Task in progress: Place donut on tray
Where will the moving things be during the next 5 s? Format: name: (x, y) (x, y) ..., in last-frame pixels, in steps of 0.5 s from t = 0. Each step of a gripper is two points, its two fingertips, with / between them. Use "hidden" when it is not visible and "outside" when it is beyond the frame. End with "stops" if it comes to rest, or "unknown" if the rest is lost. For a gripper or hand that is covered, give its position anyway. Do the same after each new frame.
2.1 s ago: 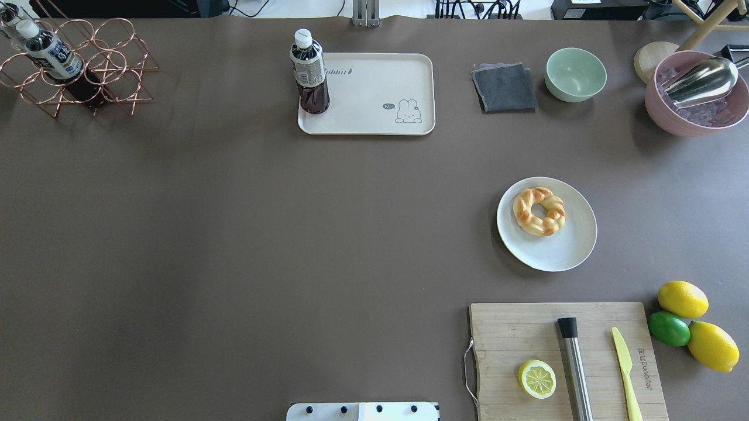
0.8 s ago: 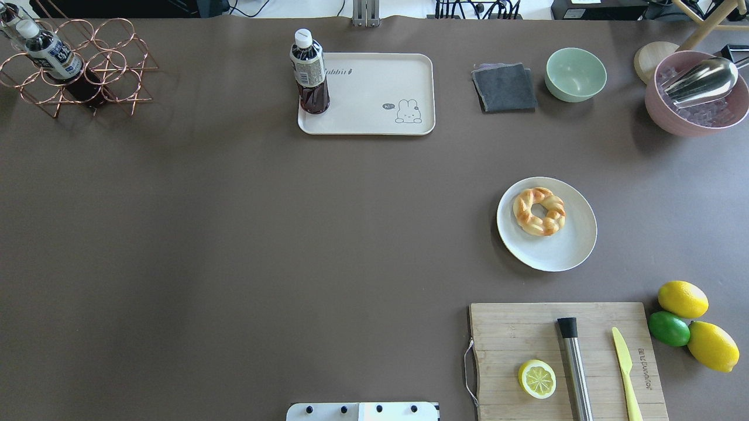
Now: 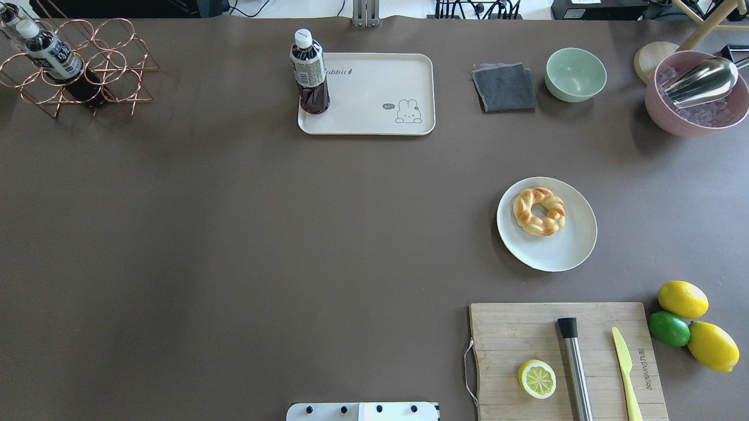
black robot gripper: outside outside outside outside outside outside outside outside (738, 147)/(723, 168) (687, 166)/(675, 184) (633, 186)/(625, 199)

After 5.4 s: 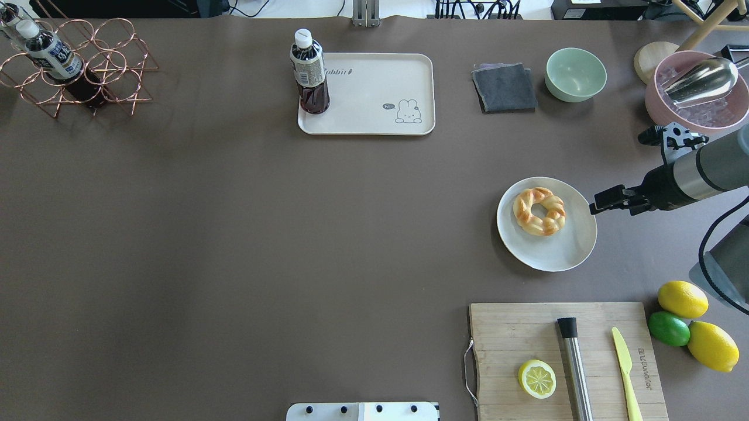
white round plate: (547, 225) (547, 225) (547, 225) (546, 226) (545, 219) (543, 182) (519, 133) (453, 92) (398, 82) (383, 81) (379, 84)
golden twisted donut: (540, 212) (540, 212) (540, 212) (539, 213) (536, 207) (534, 170) (513, 122) (452, 82) (401, 73) (385, 73) (382, 76)
black robot gripper: (596, 200)/(590, 210) (573, 211)/(569, 220) (574, 215)/(571, 224) (584, 220)/(581, 228) (587, 216)/(585, 219) (589, 182)/(587, 186) (565, 139)/(563, 143) (496, 101)/(494, 106) (437, 93)/(436, 98) (415, 82)/(418, 93) (404, 69)/(421, 93)

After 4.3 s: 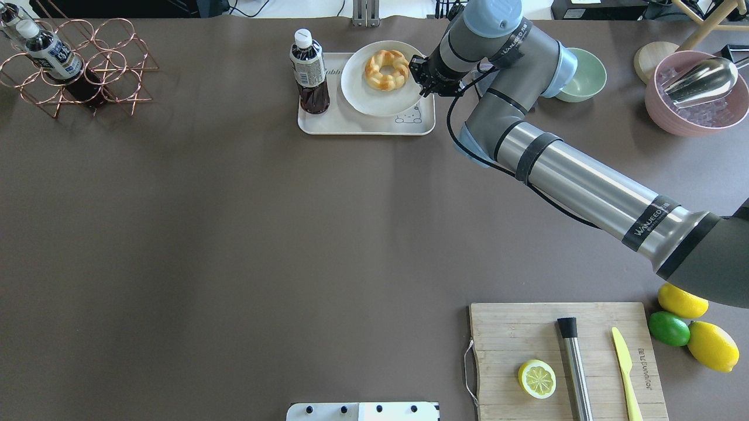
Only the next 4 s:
black robot gripper: (423, 90)/(421, 95) (406, 70)/(413, 91) (403, 70)/(435, 95) (468, 85)/(510, 106) (544, 102)/(593, 117) outside outside outside outside

